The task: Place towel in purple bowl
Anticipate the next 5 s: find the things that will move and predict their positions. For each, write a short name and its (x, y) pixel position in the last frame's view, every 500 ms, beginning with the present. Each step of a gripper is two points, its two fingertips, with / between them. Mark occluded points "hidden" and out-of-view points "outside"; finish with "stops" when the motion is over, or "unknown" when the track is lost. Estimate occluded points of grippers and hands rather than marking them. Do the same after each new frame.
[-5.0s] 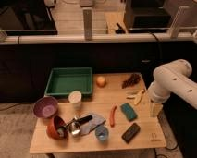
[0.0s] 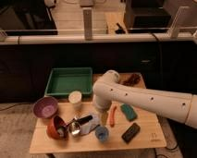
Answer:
robot gripper: (103, 126)/(104, 122) (102, 127)/(103, 123) (101, 127)/(102, 124) (100, 128)/(101, 124) (98, 129)/(101, 124) (97, 129)/(102, 124) (101, 129)/(103, 126) (103, 128)/(105, 125) (100, 125)/(103, 123) (98, 123)/(100, 121) (95, 123)/(98, 121)

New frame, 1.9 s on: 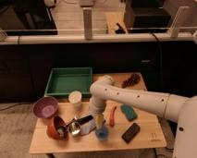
gray-blue towel: (91, 124) (90, 124) (91, 124) (91, 124) (91, 124) (91, 124) (91, 124) (89, 123) (86, 122) (83, 121) (81, 120)
black-handled metal scoop: (74, 124) (74, 124) (74, 124) (74, 124) (74, 124) (74, 124) (74, 124) (73, 124) (71, 124) (69, 124) (67, 124)
red bowl: (57, 128) (57, 128) (57, 128) (57, 128) (57, 128) (57, 128) (57, 128) (56, 128) (55, 129) (54, 130) (52, 130)
robot gripper: (99, 129)/(101, 125) (96, 128)/(102, 123) (101, 130)/(102, 126) (103, 128)/(105, 125) (101, 126)/(103, 123) (98, 123)/(101, 121) (96, 122)/(99, 121) (93, 122)/(97, 120) (91, 120)/(95, 119) (88, 119)/(92, 118) (86, 117)/(90, 117)

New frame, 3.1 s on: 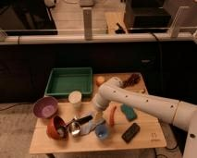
gray-blue towel: (91, 124) (88, 123) (86, 122) (83, 121) (80, 120) (78, 118) (75, 117) (72, 116) (70, 115) (67, 114) (65, 113)
black-handled metal scoop: (74, 124) (72, 124) (70, 124) (68, 124) (66, 124) (64, 124) (62, 124) (60, 124) (58, 124) (56, 124) (54, 124)
red bowl: (57, 128) (56, 128) (55, 129) (53, 130) (52, 130) (51, 131) (49, 132) (48, 132) (47, 133) (45, 133) (44, 134)
robot gripper: (95, 123)/(98, 121) (93, 121)/(96, 120) (90, 120)/(94, 119) (88, 119)/(92, 118) (85, 117)/(90, 117) (83, 116)/(87, 116) (80, 114)/(85, 115) (78, 113)/(83, 114) (75, 112)/(81, 113) (72, 110)/(79, 112) (70, 109)/(76, 111)

